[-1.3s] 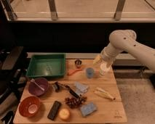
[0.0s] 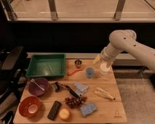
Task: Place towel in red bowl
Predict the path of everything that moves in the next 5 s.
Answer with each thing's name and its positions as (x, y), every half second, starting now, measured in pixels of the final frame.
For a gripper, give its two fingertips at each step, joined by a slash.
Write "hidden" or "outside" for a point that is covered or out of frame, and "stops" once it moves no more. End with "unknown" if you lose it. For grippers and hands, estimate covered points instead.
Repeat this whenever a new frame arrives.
light blue-grey towel: (81, 89) (81, 89) (81, 89) (81, 89) (81, 89) (81, 89) (81, 89) (81, 89) (81, 89) (81, 89) (79, 85)
robot's right gripper: (95, 64)/(109, 66) (95, 64)/(109, 66) (95, 64)/(109, 66) (88, 68)/(102, 69) (82, 75)/(95, 76) (80, 79)/(93, 80) (79, 80)/(92, 80) (78, 83)/(91, 83) (77, 88)/(90, 87) (79, 91)/(86, 91) (82, 89)/(83, 89)

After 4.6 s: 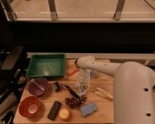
light blue-grey towel: (81, 89) (79, 85) (73, 79) (65, 74) (62, 75) (48, 81) (42, 83) (36, 87) (26, 94) (25, 100) (28, 104)
robot's right gripper: (80, 91)/(85, 91) (82, 88)/(83, 88) (78, 79)/(79, 79) (70, 75)/(70, 75) (68, 75)/(69, 75) (53, 79)/(54, 79) (46, 83)/(47, 82) (43, 85)/(44, 85) (26, 94)/(35, 91) (23, 100)/(36, 97) (28, 101)/(41, 97)

